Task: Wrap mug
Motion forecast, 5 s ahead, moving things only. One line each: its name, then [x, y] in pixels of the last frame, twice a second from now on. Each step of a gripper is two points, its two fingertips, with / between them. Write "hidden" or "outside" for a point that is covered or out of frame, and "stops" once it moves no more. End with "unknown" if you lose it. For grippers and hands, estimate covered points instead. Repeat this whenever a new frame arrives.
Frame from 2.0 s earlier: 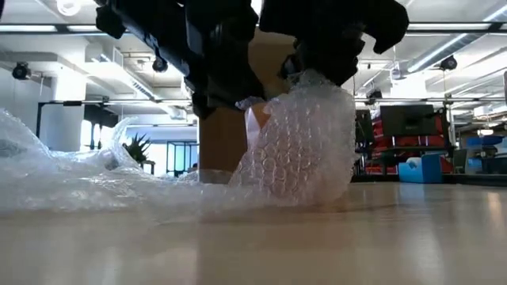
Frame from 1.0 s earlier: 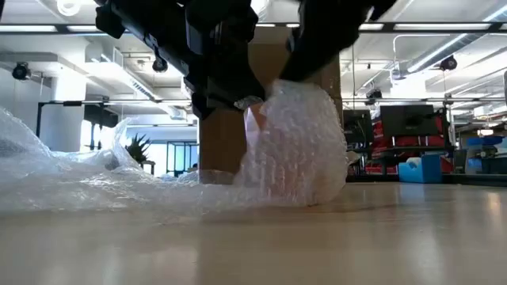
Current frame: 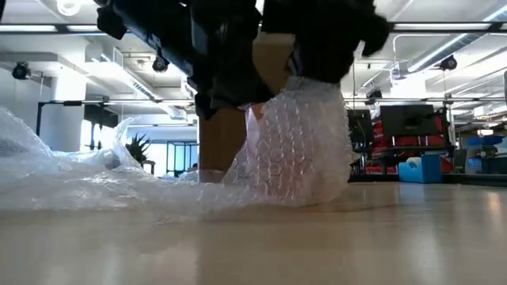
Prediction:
small bubble wrap sheet: [265, 159] [264, 158] [255, 162] [256, 161] [256, 159] [244, 151] [247, 131] [253, 129] stops
left gripper: [274, 99]/[265, 104] [273, 98]/[265, 104] [261, 78]/[254, 82] [198, 134]/[192, 135] [149, 179]/[143, 178] [180, 148]/[174, 149] [239, 83]/[234, 88] [243, 82]/[233, 89] [250, 85]/[240, 93] [262, 82]/[254, 90] [259, 88]/[251, 95]
right gripper: [295, 105]/[305, 108] [303, 76]/[310, 78] [295, 113]/[305, 116] [347, 116]/[355, 118] [383, 125]/[389, 126] [359, 147]/[366, 149] [343, 139]/[350, 143] [325, 115]/[332, 120] [327, 107]/[335, 112] [314, 106]/[323, 109] [284, 100]/[292, 102]

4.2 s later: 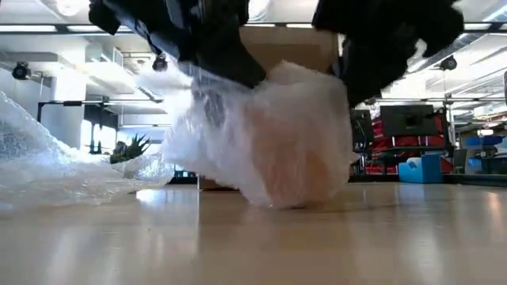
small bubble wrap sheet: [257, 133] [255, 132] [253, 132] [252, 131] [257, 126] [264, 119] [270, 119] [281, 126] [283, 134] [284, 137] [285, 140]
left gripper: [264, 78]/[255, 87] [261, 84]/[253, 92] [258, 91]/[250, 97] [256, 95]/[248, 101] [260, 70]/[255, 84] [233, 46]/[225, 65] [203, 64]/[184, 77] [243, 75]/[223, 92] [250, 93]/[234, 105] [254, 92]/[238, 105] [265, 91]/[250, 104]
right gripper: [333, 110]/[341, 113] [302, 104]/[311, 107] [272, 97]/[280, 100] [259, 93]/[268, 97] [277, 96]/[288, 102] [290, 102]/[302, 107] [289, 102]/[301, 107] [290, 92]/[302, 96] [282, 74]/[291, 78] [262, 75]/[271, 79] [266, 88]/[275, 92]

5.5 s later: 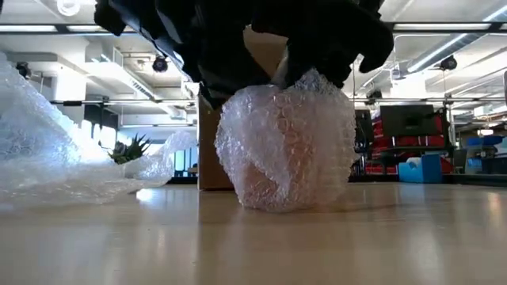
large crumpled bubble wrap sheet: [71, 154] [71, 150] [71, 149] [74, 149] [78, 153] [83, 156] [86, 165] [85, 175] stops
left gripper: [275, 89]/[261, 103] [271, 92]/[258, 104] [228, 73]/[223, 78] [259, 103]/[254, 111] [265, 104]/[258, 112] [265, 97]/[256, 106] [264, 93]/[254, 103] [261, 72]/[253, 81] [256, 70]/[248, 78] [251, 85]/[241, 94] [247, 97]/[237, 107]
right gripper: [269, 101]/[280, 105] [265, 60]/[271, 64] [291, 106]/[303, 109] [288, 106]/[300, 110] [283, 102]/[295, 106] [277, 98]/[289, 101] [277, 96]/[287, 99] [283, 105]/[294, 108] [285, 110]/[296, 113] [279, 101]/[290, 104] [270, 85]/[280, 89]

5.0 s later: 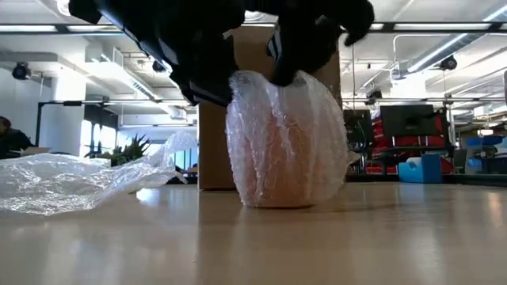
left gripper: [247, 97]/[237, 107] [255, 97]/[245, 106] [254, 98]/[245, 108] [257, 98]/[247, 108] [258, 97]/[249, 107] [261, 97]/[252, 107] [256, 97]/[246, 106] [263, 89]/[254, 99] [261, 92]/[252, 102] [267, 91]/[260, 97] [265, 74]/[259, 80]
right gripper: [270, 85]/[280, 89] [286, 110]/[297, 114] [286, 100]/[296, 103] [285, 114]/[296, 117] [276, 79]/[286, 82] [296, 107]/[307, 110] [286, 91]/[297, 94] [264, 78]/[274, 80] [273, 100]/[286, 102] [281, 110]/[294, 112] [281, 108]/[293, 111]

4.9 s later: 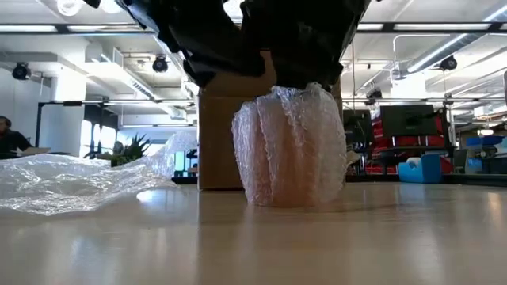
left gripper: [264, 70]/[258, 75] [270, 92]/[262, 98] [272, 97]/[264, 103] [273, 97]/[264, 103] [273, 97]/[264, 103] [266, 95]/[257, 102] [248, 96]/[242, 103] [263, 119]/[257, 127] [233, 120]/[229, 126] [215, 125]/[210, 131] [210, 116]/[205, 123]
right gripper: [281, 110]/[294, 112] [279, 101]/[290, 104] [307, 92]/[316, 94] [304, 103]/[314, 106] [286, 93]/[295, 96] [289, 115]/[301, 118] [288, 114]/[300, 117] [278, 111]/[291, 115] [278, 111]/[291, 115] [278, 108]/[292, 113] [274, 101]/[288, 106]

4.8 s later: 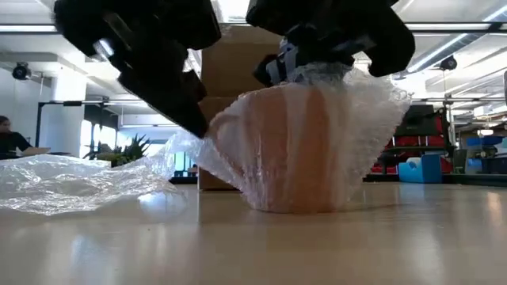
left gripper: [208, 131]/[203, 138] [214, 87]/[210, 94] [237, 88]/[231, 96] [251, 93]/[244, 101] [257, 89]/[250, 97] [263, 87]/[256, 95] [266, 90]/[257, 98] stops
right gripper: [279, 105]/[294, 110] [265, 93]/[276, 97] [266, 91]/[277, 95] [268, 94]/[279, 98] [269, 103]/[281, 107] [273, 106]/[286, 110] [276, 103]/[288, 107] [273, 96]/[285, 100] [271, 89]/[282, 93] [287, 95]/[298, 99] [289, 108]/[301, 112]

